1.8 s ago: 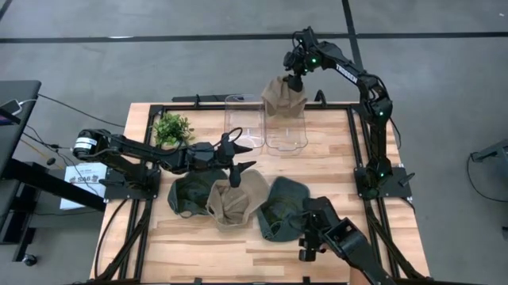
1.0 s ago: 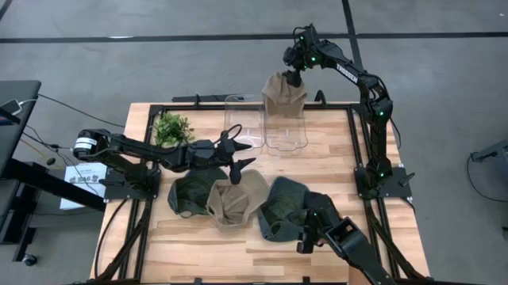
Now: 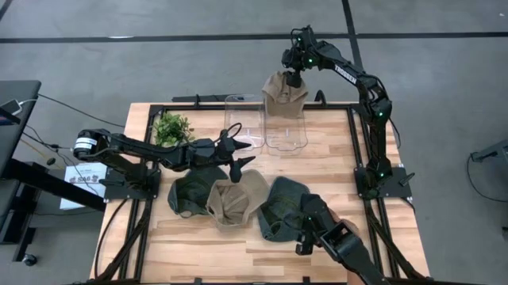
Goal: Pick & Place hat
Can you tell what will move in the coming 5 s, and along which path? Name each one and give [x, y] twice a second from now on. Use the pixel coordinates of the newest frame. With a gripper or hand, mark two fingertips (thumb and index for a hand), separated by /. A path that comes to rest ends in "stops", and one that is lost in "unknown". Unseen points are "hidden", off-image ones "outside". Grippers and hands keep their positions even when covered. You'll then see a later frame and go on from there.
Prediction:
human hand: [319, 242]/[322, 207] [319, 244]/[323, 207] [319, 246]/[324, 206] [322, 251]/[328, 212] [330, 261]/[335, 229] [337, 269]/[341, 242] outside outside outside outside outside
robot's left gripper: [251, 146]/[255, 157] [251, 146]/[255, 157] [251, 146]/[255, 157] [251, 146]/[255, 157] [251, 146]/[255, 157] [251, 149]/[254, 161] [253, 162]/[255, 175] [253, 175]/[254, 188] [253, 182]/[253, 195] [240, 187]/[241, 199] [236, 192]/[237, 203]
robot's right gripper: [283, 75]/[286, 63] [284, 78]/[287, 66] [288, 80]/[291, 67] [286, 80]/[288, 68] [289, 75]/[292, 64] [293, 94]/[292, 87] [290, 118]/[285, 116] [305, 176]/[293, 169] [285, 171]/[283, 158] [282, 190]/[278, 177] [274, 189]/[273, 175]

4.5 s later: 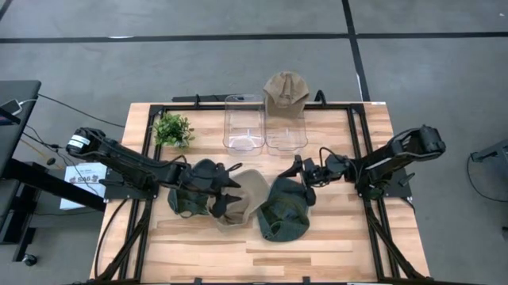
tan baseball cap: [237, 199] [237, 199] [237, 199] [238, 198] [241, 196] [247, 192] [262, 184] [280, 149] [287, 123] [307, 96] [316, 109]
dark green baseball cap: [198, 188] [198, 188] [198, 188] [200, 187] [207, 185] [212, 183] [214, 183] stops
dark green baseball cap: [284, 210] [284, 210] [284, 210] [285, 211] [288, 214] [291, 217] stops
robot's right gripper: [282, 190]/[278, 177] [274, 189]/[273, 175] [258, 203]/[254, 188] [253, 218]/[246, 204] [250, 205]/[248, 195] [255, 202]/[255, 202] [273, 196]/[273, 195] [292, 165]/[292, 165] [310, 120]/[310, 120] [309, 113]/[309, 113] [325, 108]/[325, 108]

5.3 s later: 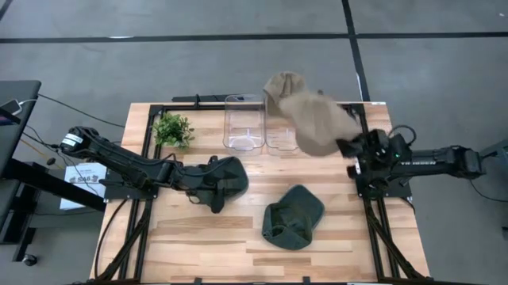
tan baseball cap: [319, 123] [318, 124] [291, 144] [289, 149] [283, 155] [279, 160] [279, 161] [280, 163] [282, 167] [283, 160] [283, 156]
robot's left gripper: [239, 177]/[241, 189] [239, 177]/[241, 189] [239, 177]/[241, 189] [244, 163]/[246, 178] [247, 121]/[252, 131] [273, 109]/[274, 110] [291, 118]/[291, 118] [296, 147]/[296, 148] [289, 140]/[289, 140] [274, 125]/[275, 126] [283, 113]/[283, 114]
robot's right gripper: [336, 132]/[336, 132] [339, 147]/[339, 147] [308, 160]/[308, 160] [301, 165]/[301, 165] [296, 175]/[296, 175] [292, 180]/[292, 180] [292, 179]/[292, 179] [291, 169]/[291, 169] [292, 178]/[292, 178] [292, 169]/[292, 169] [292, 168]/[292, 167]

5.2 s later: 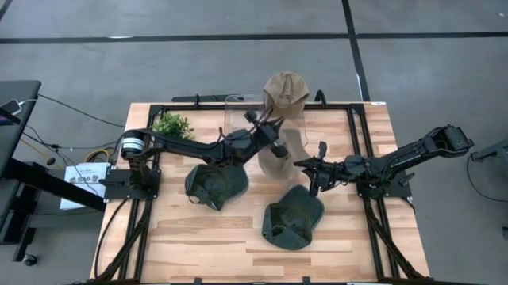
tan baseball cap: [283, 154] [290, 140] [297, 126] [303, 113] [305, 108] [306, 98] [303, 92] [301, 88] [298, 91] [295, 95] [294, 95]
robot's left gripper: [283, 117]/[284, 118] [272, 110]/[272, 110] [270, 111]/[271, 112] [278, 154]/[279, 155] [267, 132]/[268, 137] [263, 102]/[267, 106] [267, 100]/[271, 103] [268, 97]/[271, 99] [270, 97]/[274, 100] [274, 98]/[277, 101] [275, 99]/[276, 100]
robot's right gripper: [292, 165]/[292, 165] [293, 161]/[293, 161] [297, 148]/[297, 148] [304, 134]/[304, 134] [306, 128]/[306, 128] [307, 114]/[307, 114] [305, 110]/[305, 110] [301, 110]/[301, 110] [299, 112]/[299, 112] [297, 115]/[297, 115] [296, 115]/[297, 115]

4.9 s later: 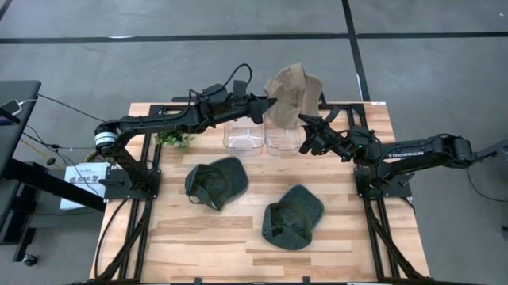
tan baseball cap: [294, 95] [291, 97] [288, 100] [279, 110] [266, 126] [263, 147] [265, 167] [263, 169] stops
robot's left gripper: [275, 99]/[276, 100] [275, 99]/[276, 99] [274, 97]/[275, 98] [264, 87]/[264, 88] [257, 112]/[257, 113] [262, 141]/[262, 142] [262, 159]/[262, 161] [260, 163]/[259, 164] stops
robot's right gripper: [297, 115]/[297, 115] [295, 118]/[295, 117] [292, 124]/[295, 118] [291, 131]/[294, 122] [290, 127]/[295, 117] [298, 119]/[303, 111] [279, 124]/[282, 116] [275, 145]/[274, 137] [271, 152]/[269, 143] [261, 164]/[259, 154] [256, 163]/[254, 156]

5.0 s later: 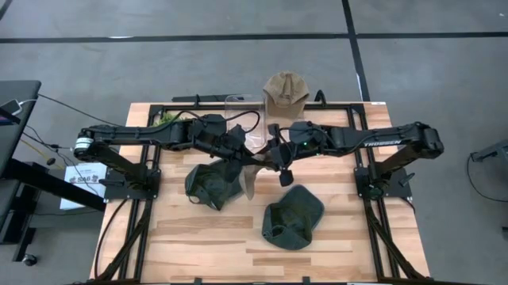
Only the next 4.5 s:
tan baseball cap: [260, 170] [264, 164] [273, 139] [281, 116] [282, 112] [282, 113] [285, 109] [287, 106] stops
robot's left gripper: [258, 161]/[258, 162] [258, 154]/[259, 158] [238, 119]/[241, 126] [221, 131]/[224, 136] [224, 147]/[226, 152] [226, 152]/[228, 157] stops
robot's right gripper: [256, 163]/[254, 156] [258, 155]/[258, 155] [267, 132]/[267, 131] [281, 102]/[281, 102] [281, 102]/[281, 102] [278, 104]/[278, 104] [285, 96]/[286, 95] [287, 92]/[288, 91] [289, 89]/[291, 85] [288, 91]/[291, 86]

